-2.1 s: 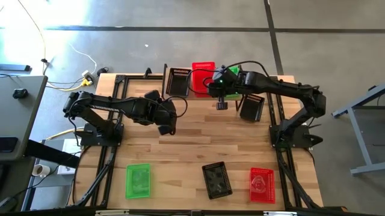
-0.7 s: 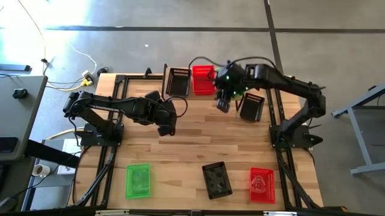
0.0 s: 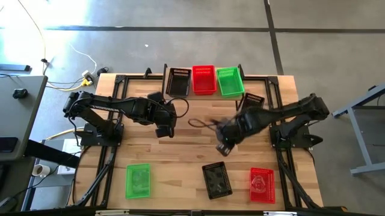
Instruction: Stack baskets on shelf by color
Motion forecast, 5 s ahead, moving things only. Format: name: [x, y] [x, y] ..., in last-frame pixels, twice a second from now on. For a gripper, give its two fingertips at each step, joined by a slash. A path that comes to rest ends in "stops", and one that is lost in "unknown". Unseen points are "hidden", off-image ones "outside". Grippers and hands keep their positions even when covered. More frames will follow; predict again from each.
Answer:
black plastic basket: [217, 180] [217, 180] [217, 180] [217, 180] [219, 181] [217, 175] [205, 158] [193, 141] [186, 133] [181, 127] [176, 122]
robot's left gripper: [166, 109]/[168, 117] [166, 116]/[168, 124] [165, 128]/[167, 136] [163, 140]/[166, 149] [165, 143]/[167, 152] [167, 142]/[169, 150] [178, 145]/[179, 154] [178, 146]/[178, 155] [178, 144]/[178, 154] [177, 140]/[177, 149] [176, 131]/[177, 140]
robot's right gripper: [224, 144]/[227, 141] [227, 161]/[230, 158] [225, 166]/[228, 164] [223, 167]/[226, 165] [223, 168]/[225, 166] [221, 164]/[221, 163] [205, 147]/[205, 147] [196, 126]/[196, 126] [190, 113]/[190, 113] [188, 111]/[188, 111] [185, 112]/[185, 112]

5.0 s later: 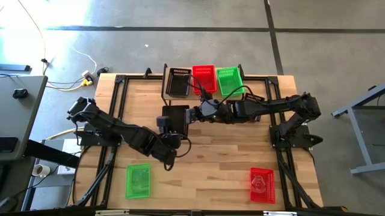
black plastic basket: [176, 122] [175, 121] [174, 121] [171, 108] [175, 89] [177, 80] [179, 79] [178, 80] [178, 81] stops
robot's left gripper: [176, 131]/[177, 140] [176, 137]/[176, 137] [175, 137]/[175, 137] [173, 124]/[173, 124] [175, 105]/[175, 105] [177, 95]/[177, 95] [179, 92]/[179, 92] [179, 92]/[179, 92] [178, 89]/[178, 92] [177, 90]/[178, 97] [177, 94]/[177, 101]
robot's right gripper: [185, 112]/[185, 112] [185, 112]/[185, 112] [184, 108]/[187, 107] [188, 98]/[191, 95] [193, 93]/[196, 89] [193, 91]/[196, 87] [194, 86]/[197, 82] [194, 86]/[197, 82] [194, 87]/[197, 83] [193, 95]/[195, 91] [193, 99]/[195, 95]

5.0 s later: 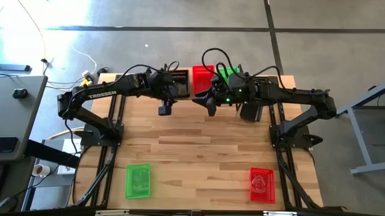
red plastic basket: [262, 185] [262, 185] [262, 185] [262, 185] [262, 185] [262, 185] [262, 185] [262, 185] [262, 185] [259, 182] [241, 171]
robot's left gripper: [177, 94]/[177, 101] [177, 95]/[177, 102] [177, 95]/[177, 102] [175, 88]/[176, 96] [172, 93]/[173, 100] [175, 104]/[177, 111] [178, 115]/[180, 122] [177, 127]/[179, 134] [176, 131]/[178, 138] [176, 131]/[178, 138] [177, 125]/[179, 132]
robot's right gripper: [193, 99]/[195, 95] [193, 100]/[195, 96] [193, 100]/[195, 96] [193, 106]/[195, 101] [206, 134]/[209, 130] [227, 163]/[229, 157] [251, 191]/[251, 184] [257, 207]/[257, 200] [262, 208]/[263, 201] [261, 202]/[261, 201] [245, 188]/[245, 188]

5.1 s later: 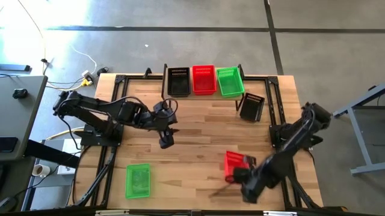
red plastic basket: [237, 169] [215, 131] [204, 100] [204, 87] [204, 73] [206, 74] [206, 76] [205, 77] stops
robot's left gripper: [178, 123]/[179, 130] [167, 110]/[169, 117] [165, 103]/[167, 110] [164, 100]/[167, 107] [164, 100]/[167, 106] [164, 101]/[167, 107] [164, 101]/[167, 107] [164, 101]/[167, 107] [164, 102]/[167, 107] [160, 116]/[162, 122] [152, 139]/[151, 146]
robot's right gripper: [240, 183]/[240, 183] [219, 144]/[219, 144] [207, 115]/[207, 115] [211, 77]/[211, 77] [212, 74]/[212, 74] [209, 87]/[209, 87] [209, 89]/[209, 89] [208, 88]/[208, 88] [203, 90]/[204, 86] [203, 84]/[204, 80] [203, 103]/[204, 99]

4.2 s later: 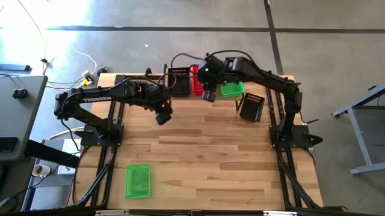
green plastic basket: [138, 181] [138, 181] [138, 181] [138, 181] [138, 180] [140, 177] [154, 164] [168, 151] [179, 141] [181, 143] [184, 142]
robot's left gripper: [164, 105]/[167, 111] [156, 125]/[157, 132] [146, 145]/[146, 152] [138, 158]/[138, 166] [138, 161]/[138, 168] [136, 164]/[136, 164] [149, 161]/[149, 161] [168, 143]/[168, 143] [169, 137]/[169, 137] [172, 139]/[172, 139] [175, 136]/[176, 136]
robot's right gripper: [202, 86]/[203, 82] [203, 91]/[205, 87] [202, 110]/[203, 106] [202, 126]/[203, 122] [203, 129]/[203, 124] [202, 127]/[203, 122] [201, 136]/[200, 131] [200, 150]/[198, 145] [195, 154]/[192, 150] [197, 152]/[194, 148] [198, 150]/[198, 150]

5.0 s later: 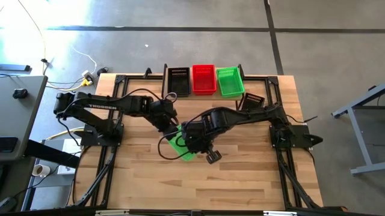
green plastic basket: [184, 142] [189, 132] [195, 122] [200, 112] [217, 78] [225, 72] [228, 74] [229, 77] stops
robot's left gripper: [175, 136]/[176, 136] [179, 129]/[181, 131] [181, 117]/[183, 121] [181, 114]/[183, 118] [181, 113]/[183, 117] [180, 107]/[182, 110] [179, 105]/[181, 108] stops
robot's right gripper: [198, 150]/[198, 150] [201, 147]/[201, 147] [204, 145]/[204, 145] [207, 128]/[207, 128] [219, 94]/[219, 94] [227, 87]/[227, 87] [233, 91]/[233, 91] [236, 90]/[236, 90] [235, 90]/[235, 90] [233, 89]/[233, 89] [233, 90]/[233, 88]

